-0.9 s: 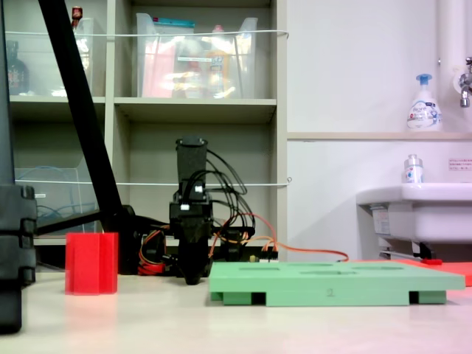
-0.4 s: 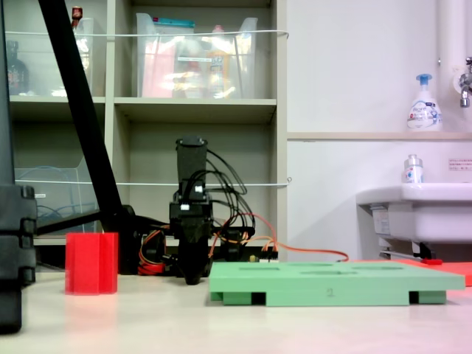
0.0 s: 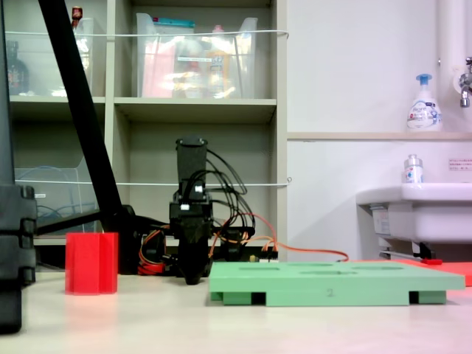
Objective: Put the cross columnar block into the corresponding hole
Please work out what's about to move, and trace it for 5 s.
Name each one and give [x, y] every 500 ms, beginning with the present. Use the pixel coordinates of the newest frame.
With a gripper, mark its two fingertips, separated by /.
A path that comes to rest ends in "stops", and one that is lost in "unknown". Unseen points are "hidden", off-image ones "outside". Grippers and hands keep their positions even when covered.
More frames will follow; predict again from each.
red cross-shaped block: [91, 263] [91, 263] [91, 263] [91, 263] [91, 263] [91, 263] [94, 262] [101, 261] [114, 258] [172, 195] [242, 193]
black robot gripper: [190, 282]/[195, 282] [178, 282]/[184, 282] [124, 243]/[167, 263] [87, 210]/[148, 244] [54, 200]/[128, 246] [37, 230]/[126, 272] [52, 239]/[125, 267] [70, 244]/[130, 261] [89, 243]/[142, 254] [149, 180]/[204, 191] [215, 182]/[272, 184]

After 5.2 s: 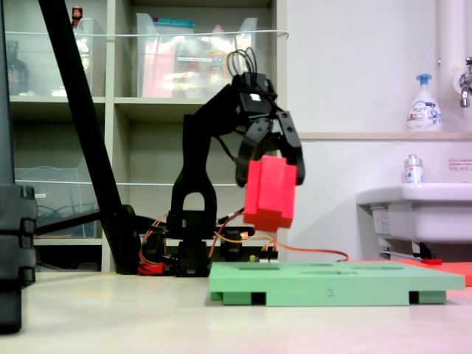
red cross-shaped block: [270, 193] [299, 212] [318, 225] [325, 231] [328, 241] [329, 253] [329, 264] [330, 268] stops
black robot gripper: [241, 184]/[299, 183] [268, 205]/[329, 200] [286, 218]/[347, 211] [292, 224]/[354, 216] [295, 233]/[357, 226] [295, 240]/[358, 233] [296, 247]/[359, 240] [278, 209]/[328, 205] [246, 141]/[275, 142] [207, 92]/[224, 106] [157, 146]/[188, 186]

